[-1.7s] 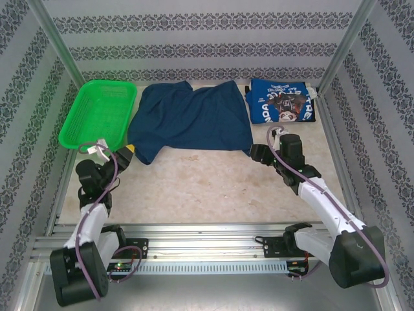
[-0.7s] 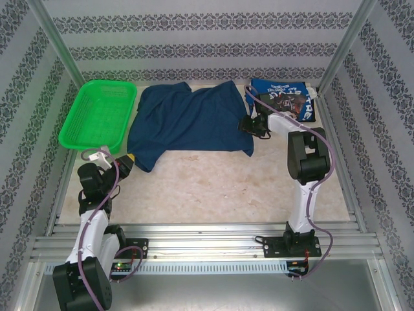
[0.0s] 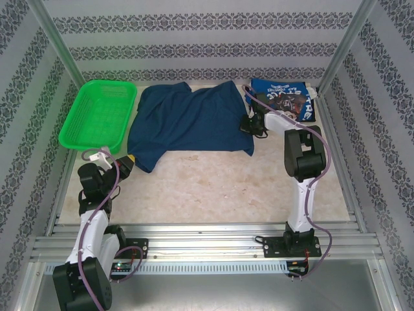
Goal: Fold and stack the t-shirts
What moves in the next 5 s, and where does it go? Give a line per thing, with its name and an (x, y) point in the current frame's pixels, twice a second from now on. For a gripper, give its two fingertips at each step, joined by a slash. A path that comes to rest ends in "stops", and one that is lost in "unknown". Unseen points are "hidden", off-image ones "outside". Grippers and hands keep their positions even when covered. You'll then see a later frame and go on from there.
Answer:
right gripper: (242, 128)/(244, 122) (244, 133)/(247, 124) (246, 138)/(250, 126) (248, 134)/(252, 123) (247, 133)/(250, 122) (248, 132)/(250, 127) (251, 128)/(254, 117) (246, 138)/(250, 126) (240, 136)/(243, 124) (242, 135)/(244, 128) (244, 131)/(245, 126)

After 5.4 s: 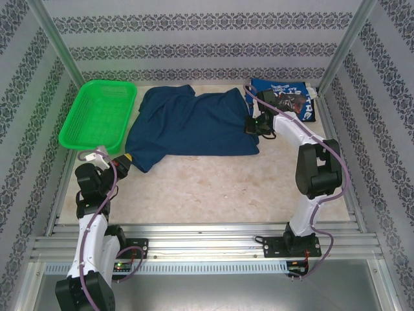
dark blue t-shirt: (189, 125) (189, 129) (191, 132) (191, 132) (191, 133) (190, 131) (194, 135) (195, 143) stops
right gripper: (245, 128)/(246, 125) (245, 139)/(246, 136) (250, 170)/(252, 162) (250, 166)/(253, 159) (251, 161)/(253, 156) (255, 148)/(256, 145) (262, 170)/(263, 168) (257, 192)/(259, 188) (254, 192)/(259, 182) (255, 181)/(261, 170) (253, 181)/(259, 170)

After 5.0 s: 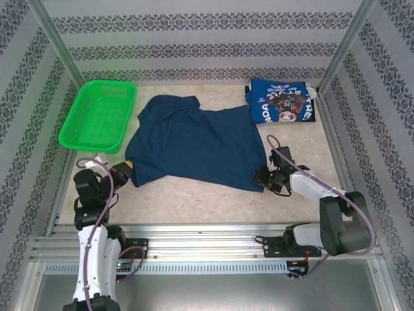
dark blue t-shirt: (195, 143) (195, 143) (195, 143) (195, 143) (195, 143) (196, 144) (197, 146) (198, 152) (199, 147) (201, 127) (202, 107)
left gripper: (129, 161)/(131, 163) (129, 161)/(131, 163) (129, 161)/(131, 163) (129, 161)/(131, 163) (129, 161)/(131, 163) (129, 161)/(131, 163) (129, 161)/(131, 163) (126, 163)/(128, 165) (116, 142)/(118, 144) (92, 88)/(95, 90) (69, 34)/(72, 36)
right gripper: (253, 181)/(259, 170) (256, 176)/(258, 173) (257, 178)/(260, 170) (257, 177)/(260, 170) (258, 175)/(260, 171) (259, 176)/(260, 173) (261, 187)/(262, 185) (257, 198)/(259, 196) (266, 184)/(267, 181) (291, 131)/(292, 128) (316, 78)/(318, 75)

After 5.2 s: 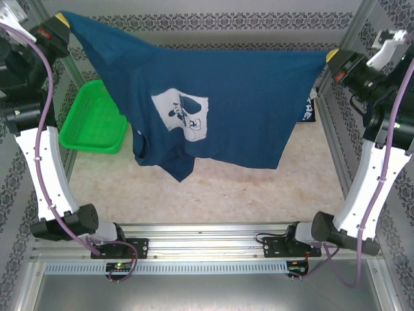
dark blue t-shirt: (202, 99) (203, 81) (200, 38) (188, 70) (191, 103) (194, 125) (194, 137) (195, 143) (196, 146) stops
left gripper: (59, 12)/(63, 15) (85, 3)/(88, 5) outside (96, 67)/(98, 69) (103, 99)/(105, 101) (107, 128)/(109, 130) (106, 141)/(108, 143) (107, 144)/(109, 146) (115, 139)/(117, 141) (122, 135)/(123, 137) (127, 135)/(128, 137)
right gripper: (326, 57)/(328, 54) (311, 24)/(313, 21) outside (281, 62)/(282, 59) (281, 105)/(283, 102) (282, 149)/(283, 146) (285, 170)/(286, 168) (285, 171)/(287, 168) (278, 159)/(279, 156) (272, 151)/(273, 149) (269, 150)/(270, 147)

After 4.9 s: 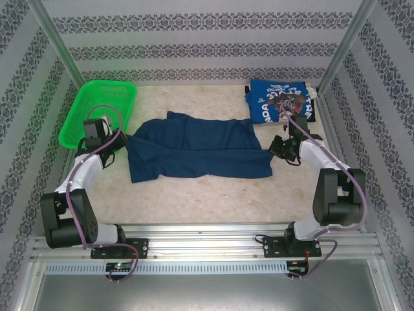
dark blue t-shirt: (197, 148) (197, 148) (197, 148) (197, 148) (197, 148) (197, 148) (196, 149) (195, 150) (194, 150) (195, 156) (196, 162)
left gripper: (125, 135)/(127, 137) (131, 135)/(132, 137) (133, 131)/(142, 141) (134, 151)/(145, 160) (134, 169)/(145, 178) (135, 170)/(143, 177) (134, 172)/(137, 175) (132, 172)/(134, 174) (133, 171)/(135, 174) (130, 171)/(135, 178) (127, 172)/(135, 181)
right gripper: (269, 150)/(270, 148) (267, 148)/(268, 145) (263, 154)/(269, 142) (262, 168)/(267, 157) (260, 175)/(266, 165) (261, 175)/(266, 166) (266, 173)/(269, 169) (269, 171)/(271, 168) (264, 173)/(267, 167) (267, 175)/(272, 167) (270, 177)/(277, 166)

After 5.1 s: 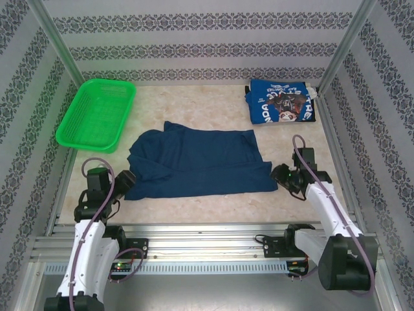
left gripper: (126, 172)/(135, 181) (144, 162)/(152, 172) (168, 160)/(173, 171) (167, 159)/(172, 170) (164, 159)/(169, 170) (160, 159)/(166, 170) (159, 159)/(164, 170) (167, 162)/(171, 174) (171, 164)/(175, 176) (164, 164)/(168, 175) (159, 163)/(164, 174)
right gripper: (270, 177)/(278, 166) (254, 155)/(263, 149) (237, 143)/(250, 141) (234, 141)/(246, 138) (235, 141)/(247, 137) (246, 140)/(257, 137) (257, 139)/(268, 137) (252, 147)/(264, 147) (250, 154)/(262, 154) (253, 155)/(265, 155) (260, 152)/(272, 153)

